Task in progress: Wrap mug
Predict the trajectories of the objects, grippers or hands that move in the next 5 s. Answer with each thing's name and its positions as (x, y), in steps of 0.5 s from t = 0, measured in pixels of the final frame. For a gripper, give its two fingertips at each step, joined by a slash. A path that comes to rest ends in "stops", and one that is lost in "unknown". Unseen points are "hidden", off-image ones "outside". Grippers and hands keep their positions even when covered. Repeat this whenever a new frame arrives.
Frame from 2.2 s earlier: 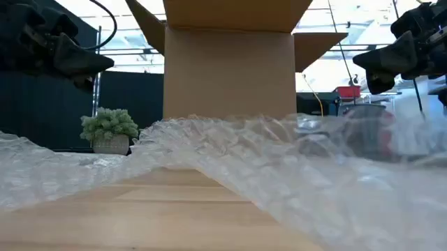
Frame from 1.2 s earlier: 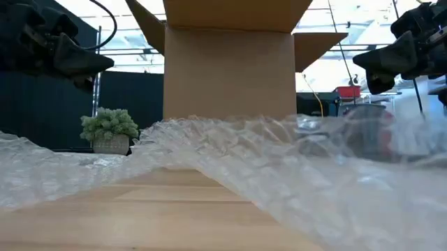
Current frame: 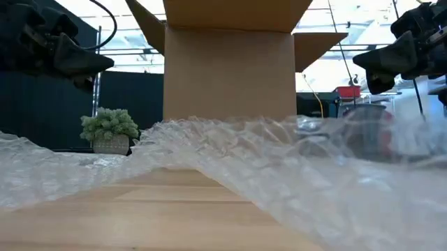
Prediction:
right gripper: (353, 60)/(357, 60) (353, 60)/(357, 60) (353, 60)/(357, 60) (352, 60)/(357, 60) (352, 59)/(356, 59) (352, 59)/(356, 59) (352, 38)/(356, 38) (341, 33)/(345, 32) (361, 27)/(368, 19) (382, 22)/(398, 5) (395, 23)/(427, 0)

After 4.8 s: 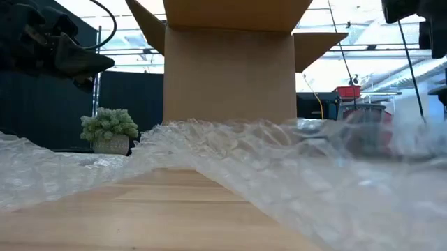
white mug with orange pattern: hidden hidden hidden hidden hidden hidden (339, 113) (311, 121) (372, 100) (363, 109) (368, 85)
clear bubble wrap sheet: (328, 169) (328, 169) (328, 169) (328, 169) (328, 170) (328, 171) (328, 172) (336, 188) (338, 190) stops
right gripper: (389, 22)/(416, 0) (403, 23)/(444, 0) (419, 46)/(445, 31) (434, 69)/(446, 62) (436, 86)/(437, 88) (381, 81)/(390, 91) (327, 77)/(342, 95) (299, 100)/(307, 109) (341, 61)/(390, 78) (330, 71)/(386, 93) (328, 45)/(396, 59)

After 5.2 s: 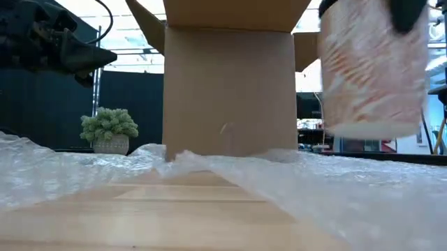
white mug with orange pattern: (374, 66) (400, 109) (396, 110) stops
clear bubble wrap sheet: (342, 193) (342, 197) (332, 200) (325, 202) (324, 202) (325, 202) (327, 201) (330, 201) (334, 167) (329, 114) (318, 107)
left gripper: (117, 56)/(112, 56) (117, 56)/(112, 56) (117, 56)/(112, 56) (117, 56)/(112, 56) (117, 57)/(112, 57) (117, 54)/(112, 54) (116, 45)/(112, 45) (116, 36)/(112, 36) (117, 38)/(112, 38) (118, 43)/(114, 43) (121, 52)/(117, 52)
right gripper: (330, 24)/(404, 33) (339, 40)/(446, 54) (346, 34)/(446, 33) (351, 30)/(446, 21) outside outside outside outside outside outside outside

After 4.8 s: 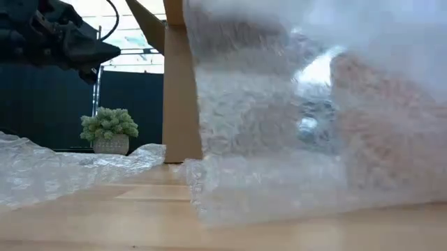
clear bubble wrap sheet: (317, 107) (320, 107) (321, 107) (323, 108) (323, 108) (323, 109) (324, 110) (325, 111) (325, 111) (326, 113) (327, 116)

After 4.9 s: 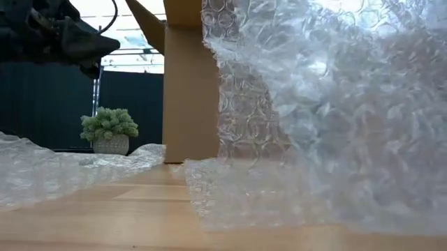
clear bubble wrap sheet: (327, 116) (327, 117) (327, 117) (327, 118) (328, 123) (329, 123) (330, 120) (331, 115) (331, 111) (331, 108) (331, 105)
left gripper: (120, 45)/(116, 45) (120, 45)/(116, 45) (120, 45)/(116, 45) (120, 45)/(116, 45) (120, 44)/(116, 44) (120, 41)/(116, 41) (120, 40)/(116, 40) (120, 40)/(116, 40) (121, 33)/(117, 33) (122, 21)/(118, 21) (124, 9)/(119, 9)

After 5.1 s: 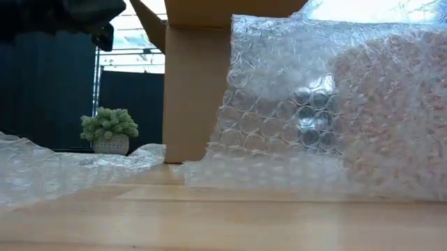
open cardboard box: (231, 78) (253, 78) (253, 78) (253, 78) (254, 78) (260, 79) (266, 79) (270, 79) stops
left gripper: (126, 5)/(122, 5) (124, 23)/(118, 23) (127, 33)/(123, 33) outside (165, 0)/(158, 0) (181, 0)/(174, 0) (197, 0)/(190, 0) (210, 6)/(204, 5) (218, 21)/(216, 18) (225, 35)/(227, 31) (224, 34)/(227, 30)
right gripper: outside (381, 33)/(387, 35) (351, 39)/(356, 40) (356, 42)/(362, 43) (355, 42)/(361, 43) (356, 41)/(362, 42) (357, 40)/(364, 41) (359, 39)/(368, 41) (362, 39)/(378, 41) (365, 39)/(387, 42) (364, 39)/(387, 42)

